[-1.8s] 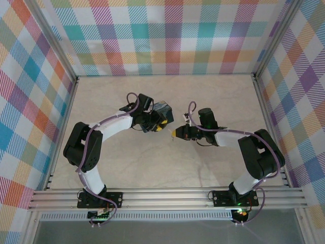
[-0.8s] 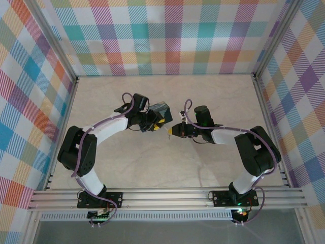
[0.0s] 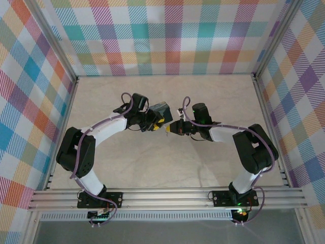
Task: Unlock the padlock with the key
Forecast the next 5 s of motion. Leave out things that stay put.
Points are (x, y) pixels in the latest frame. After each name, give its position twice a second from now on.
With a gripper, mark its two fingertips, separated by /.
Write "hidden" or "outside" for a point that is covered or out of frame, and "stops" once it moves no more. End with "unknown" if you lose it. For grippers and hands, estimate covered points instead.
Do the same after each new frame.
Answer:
blue painted box: (155, 117) (154, 117) (153, 118) (152, 118) (147, 118) (148, 117) (145, 113) (142, 111) stops
small dark padlock: (159, 124) (158, 124) (157, 124) (156, 125) (150, 128) (151, 125) (148, 125) (145, 126) stops
small keys on a ring: (167, 131) (162, 134) (158, 137) (154, 140) (154, 140) (154, 140) (154, 140) (154, 140) (154, 140) (155, 141) (158, 142)
robot's left gripper: (160, 125)/(163, 121) (161, 124)/(164, 121) (161, 125)/(164, 121) (156, 125)/(159, 120) (150, 128)/(153, 124) (152, 123)/(155, 120) (147, 125)/(150, 122) (144, 126)/(148, 124) (141, 128)/(148, 123) (128, 124)/(136, 117) (122, 126)/(130, 119)
robot's right gripper: (166, 130)/(166, 130) (165, 127)/(165, 127) (162, 125)/(163, 126) (166, 122)/(169, 124) (169, 139)/(172, 140) (167, 138)/(170, 139) (160, 136)/(164, 135) (155, 140)/(161, 141) (154, 138)/(161, 140) (156, 138)/(161, 140) (160, 141)/(161, 141)

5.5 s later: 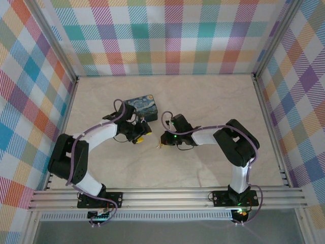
small keys on a ring: (160, 145) (166, 144) (164, 143) (164, 141) (161, 137) (160, 136) (159, 134) (158, 127) (157, 123) stops
robot's left gripper: (144, 139)/(150, 133) (152, 138)/(157, 131) (157, 133)/(161, 127) (160, 132)/(162, 129) (160, 131)/(162, 129) (160, 131)/(160, 131) (159, 130)/(159, 130) (157, 123)/(158, 123) (157, 121)/(157, 121) stops
robot's right gripper: (162, 141)/(162, 141) (167, 142)/(167, 142) (165, 142)/(165, 142) (165, 141)/(165, 141) (163, 137)/(163, 137) (162, 136)/(162, 136) (165, 134)/(167, 134) (160, 129)/(162, 131) (161, 126)/(164, 129) (160, 126)/(163, 130) (157, 125)/(159, 128)

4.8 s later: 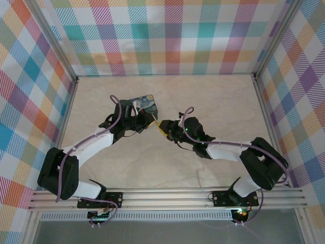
blue painted box: (140, 110) (140, 110) (140, 110) (140, 110) (140, 110) (140, 110) (140, 110) (142, 110) (146, 112) (151, 114) (151, 118)
small keys on a ring: (157, 123) (157, 123) (159, 123) (165, 125) (169, 128) (173, 132) (173, 132) (172, 132) (173, 131) (173, 130) (170, 130)
robot's left gripper: (155, 119)/(155, 119) (156, 120)/(156, 120) (157, 119)/(157, 119) (153, 125)/(157, 120) (140, 129)/(150, 123) (141, 127)/(152, 123) (142, 125)/(150, 122) (145, 124)/(149, 122) (151, 121)/(155, 119) (154, 121)/(158, 118) (155, 124)/(158, 120)
robot's right gripper: (158, 125)/(159, 128) (157, 124)/(159, 126) (158, 123)/(159, 123) (163, 123)/(163, 123) (171, 129)/(172, 129) (174, 134)/(174, 134) (174, 133)/(175, 133) (174, 132)/(174, 132) (174, 132)/(174, 132) (173, 131)/(173, 131) (172, 132)/(172, 132)

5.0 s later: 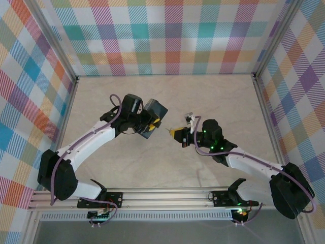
small dark padlock: (156, 124) (155, 126) (154, 126) (152, 125) (151, 125) (150, 124) (150, 127) stops
small keys on a ring: (170, 130) (167, 130) (163, 129) (161, 129) (159, 129) (157, 129) (158, 132) (160, 139) (161, 137) (159, 134) (159, 133)
robot's right gripper: (172, 132)/(172, 132) (168, 132)/(168, 132) (165, 130)/(165, 130) (162, 130)/(162, 130) (159, 131)/(159, 131) (158, 131)/(158, 131) (159, 135)/(159, 135) (163, 141)/(163, 141) (163, 139)/(163, 139) (161, 135)/(161, 135) (161, 134)/(161, 134)

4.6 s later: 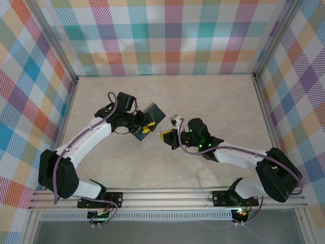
blue painted box: (147, 121) (147, 121) (147, 121) (146, 121) (145, 121) (141, 122) (137, 125) (139, 126) (141, 128) stops
small dark padlock: (151, 127) (151, 127) (151, 127) (151, 127) (149, 128) (146, 129) (142, 132) stops
small keys on a ring: (159, 133) (159, 132) (158, 132) (158, 131) (155, 131) (151, 133) (147, 135) stops
robot's left gripper: (151, 128)/(154, 124) (151, 128)/(154, 124) (151, 127)/(154, 124) (151, 127)/(154, 124) (149, 129)/(152, 126) (147, 128)/(150, 125) (141, 131)/(144, 128) (143, 133)/(146, 130) stops
robot's right gripper: (161, 135)/(161, 135) (161, 134)/(161, 134) (161, 134)/(161, 134) (161, 133)/(161, 133) (158, 134)/(158, 134) (153, 132)/(153, 132) (162, 129)/(165, 127) (152, 142)/(154, 136) (150, 140)/(152, 135) (150, 139)/(152, 134) (151, 136)/(151, 134)

